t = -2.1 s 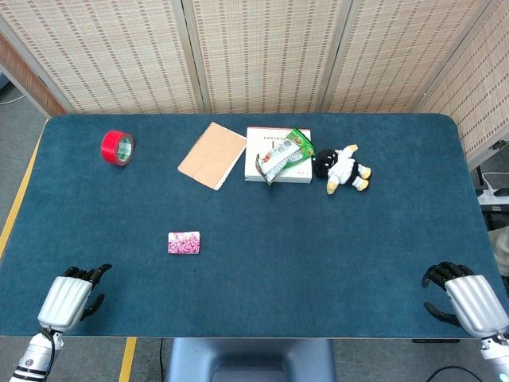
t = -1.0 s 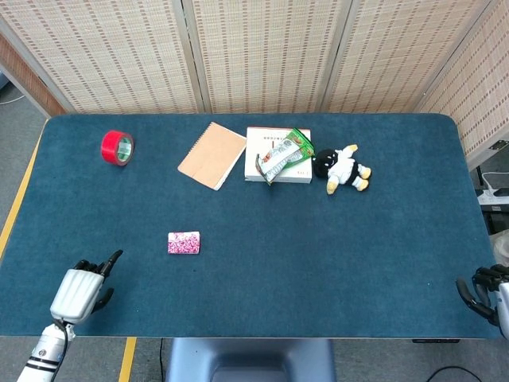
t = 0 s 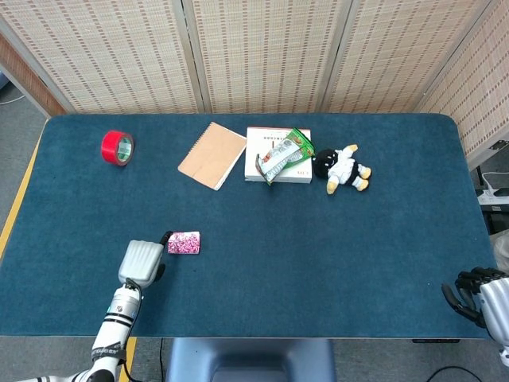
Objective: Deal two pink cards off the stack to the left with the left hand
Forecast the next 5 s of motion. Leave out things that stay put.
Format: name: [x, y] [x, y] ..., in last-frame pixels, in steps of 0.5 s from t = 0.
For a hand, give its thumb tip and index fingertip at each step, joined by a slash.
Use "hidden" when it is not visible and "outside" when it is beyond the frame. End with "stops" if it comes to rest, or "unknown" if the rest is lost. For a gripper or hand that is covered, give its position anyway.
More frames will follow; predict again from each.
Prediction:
pink patterned card: [184, 243] [184, 243] [184, 243] [184, 243] [184, 243] [173, 244] [133, 254] [115, 265] stops
left robot hand: [164, 265]/[172, 232] [177, 257]/[179, 226] [181, 254]/[186, 228] [182, 253]/[187, 228] [182, 252]/[187, 229] [171, 254]/[176, 229] [133, 265]/[136, 239] [114, 276]/[116, 250] [116, 277]/[119, 248] [146, 269]/[149, 239] [168, 260]/[173, 231]

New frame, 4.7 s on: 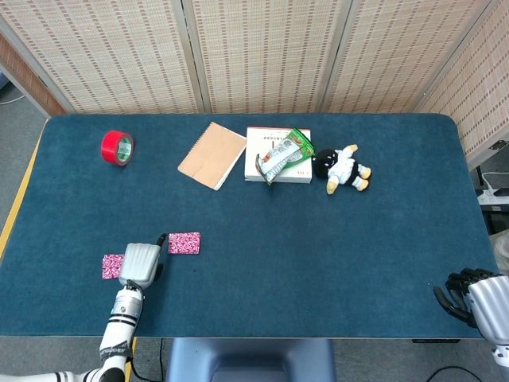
pink patterned card: [184, 243] [184, 243] [184, 243] [184, 243] [184, 244] [170, 239] [136, 232] stops
left robot hand: [161, 265]/[165, 235] [172, 256]/[178, 229] [176, 254]/[182, 229] [180, 253]/[185, 229] [179, 253]/[184, 229] [164, 249]/[169, 224] [132, 244]/[135, 217] [128, 244]/[131, 218] [129, 245]/[132, 219] [131, 246]/[135, 217] [138, 248]/[142, 221]

